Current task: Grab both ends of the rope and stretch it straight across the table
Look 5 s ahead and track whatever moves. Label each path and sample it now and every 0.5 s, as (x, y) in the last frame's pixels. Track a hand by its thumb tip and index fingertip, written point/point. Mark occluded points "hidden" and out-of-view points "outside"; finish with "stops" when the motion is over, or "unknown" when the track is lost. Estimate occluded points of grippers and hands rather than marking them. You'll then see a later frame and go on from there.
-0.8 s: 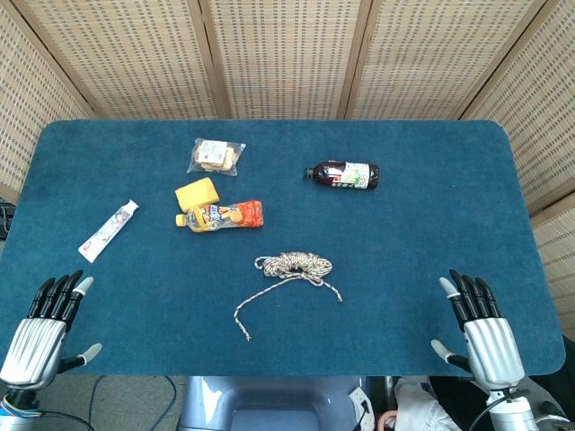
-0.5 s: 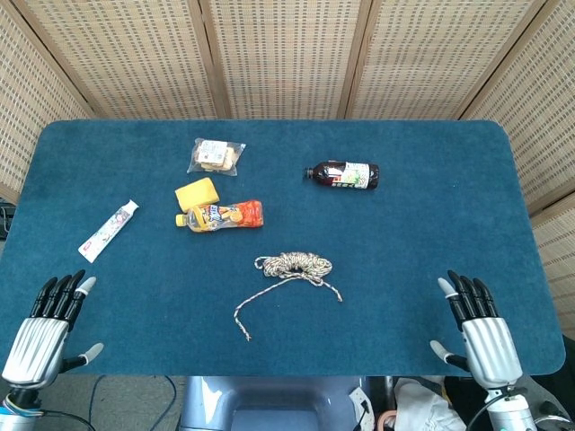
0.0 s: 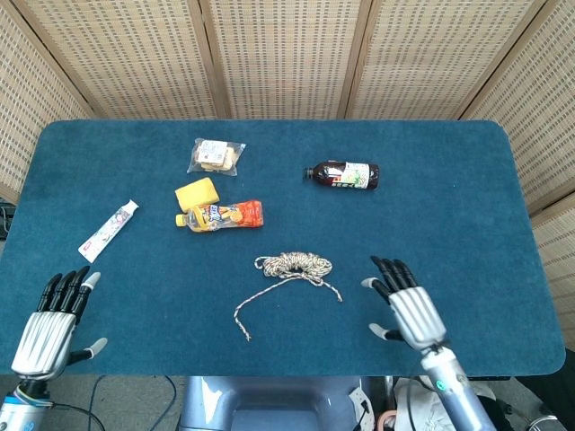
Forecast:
left robot hand: (105, 340)/(98, 274) (108, 338)/(102, 272) (111, 336)/(105, 270) (111, 335)/(106, 269) (111, 335)/(106, 269) (111, 335)/(106, 270) (111, 335)/(106, 270) (111, 335)/(107, 270) (141, 338)/(151, 292) (188, 335)/(208, 317) (225, 329)/(235, 325)
right robot hand: (371, 326)/(363, 283) (351, 315)/(346, 276) (334, 305)/(334, 270) (336, 301)/(337, 267) (344, 296)/(344, 268) (347, 291)/(346, 274) (345, 289)/(344, 278) (344, 288)/(343, 279) (341, 286)/(340, 278) stops

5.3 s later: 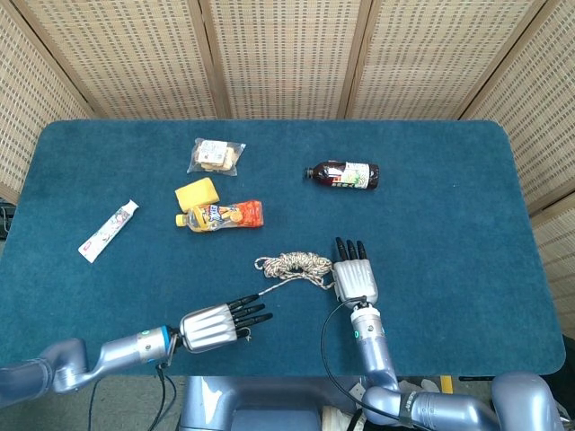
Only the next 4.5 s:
coiled speckled rope: (292, 271) (292, 271) (292, 271) (292, 271) (293, 269) (291, 264) (284, 255) (280, 250) (284, 258) (284, 258)
left robot hand: (241, 332)/(248, 332) (255, 328)/(262, 330) (257, 325)/(263, 327) (254, 324)/(261, 324) (243, 314)/(249, 315) (182, 277)/(188, 273) (139, 254)/(144, 247) (130, 255)/(138, 240) (115, 267)/(128, 214) (78, 264)/(55, 199)
right robot hand: (338, 284)/(336, 277) (342, 283)/(340, 276) (343, 283)/(341, 276) (343, 282)/(341, 276) (345, 279)/(343, 272) (370, 263)/(369, 256) (396, 250)/(395, 243) (402, 253)/(401, 237) (398, 265)/(400, 211) (413, 272)/(412, 215)

